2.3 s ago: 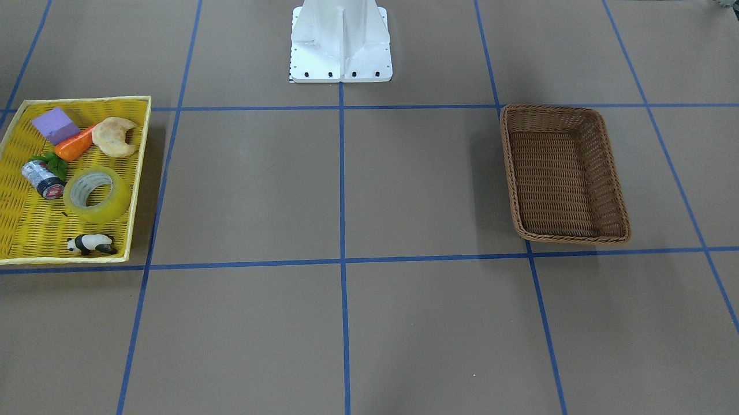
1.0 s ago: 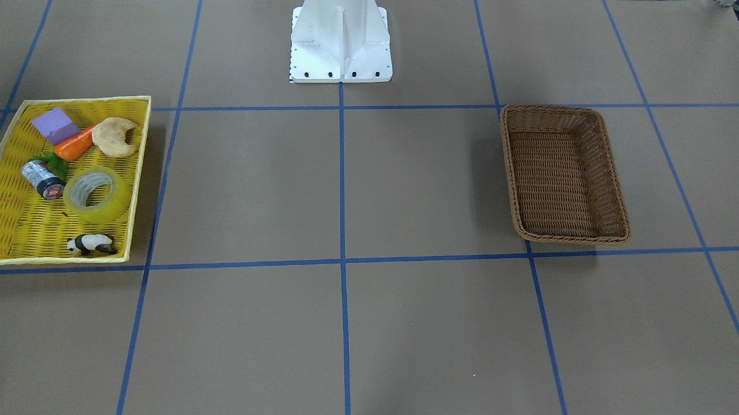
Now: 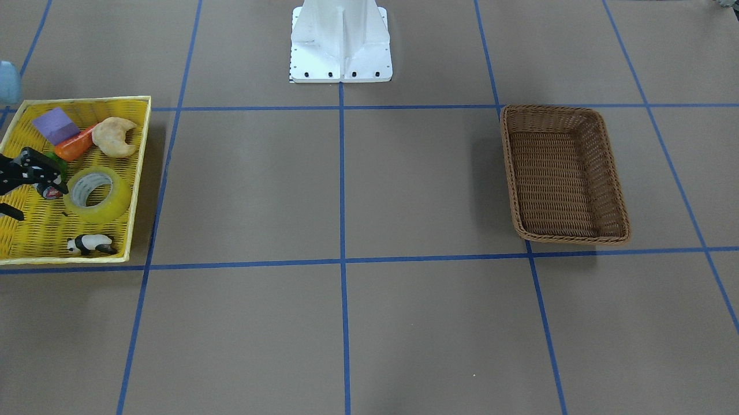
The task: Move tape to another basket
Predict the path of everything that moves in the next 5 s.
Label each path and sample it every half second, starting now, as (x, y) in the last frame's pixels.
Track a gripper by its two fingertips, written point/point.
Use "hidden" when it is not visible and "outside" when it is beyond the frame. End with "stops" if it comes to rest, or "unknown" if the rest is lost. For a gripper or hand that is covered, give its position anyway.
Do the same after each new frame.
yellow tape roll: (97, 195) (98, 194) (99, 194) (99, 196) (98, 210) (97, 224) (146, 233) (205, 232) (264, 232) (314, 224) (352, 206)
robot's left gripper: outside outside outside outside outside outside outside outside/(738, 185) (664, 228)/(615, 210) (502, 196)/(457, 168) (422, 182)/(383, 144)
robot's right gripper: (69, 192)/(28, 217) (89, 198)/(54, 218) (89, 205)/(76, 213) (85, 206)/(76, 211) (53, 211)/(43, 217) (52, 238)/(40, 245) (136, 251)/(123, 258) (229, 256)/(216, 262) (269, 248)/(257, 254) (295, 238)/(283, 244) (331, 224)/(320, 231)

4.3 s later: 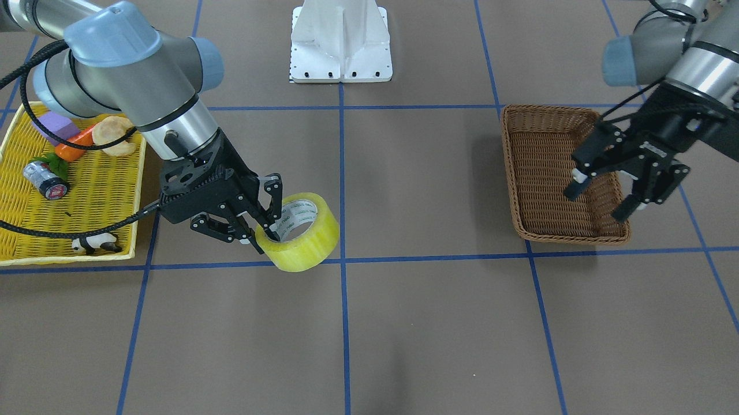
yellow tape roll: (298, 232) (336, 214) (364, 198) (369, 188) (375, 178) (378, 170) (380, 167) (384, 162) (389, 157) (436, 147) (500, 134)
robot's left gripper: (573, 212)/(527, 189) (440, 181)/(398, 146) (414, 184)/(377, 145) (415, 184)/(377, 145) (414, 184)/(377, 145) (405, 181)/(378, 153) (401, 180)/(380, 158) (403, 179)/(381, 158) (407, 172)/(387, 150) (432, 150)/(415, 131) (509, 140)/(495, 125)
robot's right gripper: (283, 243)/(271, 249) (314, 231)/(302, 238) (350, 211)/(340, 219) (358, 197)/(347, 205) (359, 191)/(349, 199) (364, 181)/(353, 190) (370, 148)/(327, 183) (351, 153)/(306, 188) (248, 227)/(192, 251) (91, 305)/(27, 323) outside

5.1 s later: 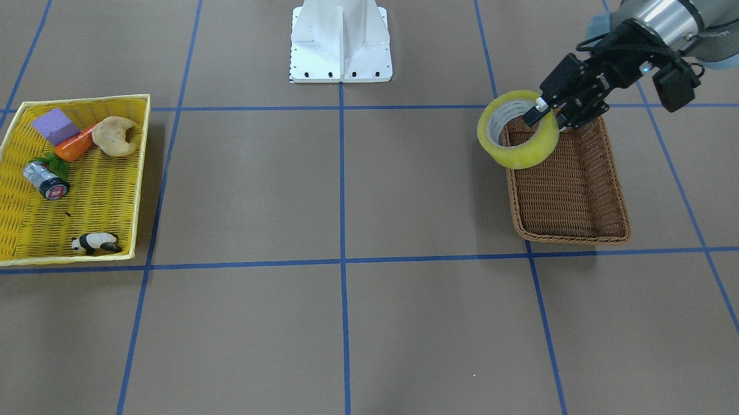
yellow tape roll: (518, 130) (549, 144) (580, 159) (587, 169) (585, 179) (583, 189) stops
robot's left gripper: (535, 139)/(522, 126) (579, 152)/(569, 141) (601, 165)/(593, 155) (610, 178)/(603, 169) (604, 183)/(595, 175) (611, 183)/(596, 169) (613, 183)/(597, 166) (678, 203)/(652, 182) outside outside outside

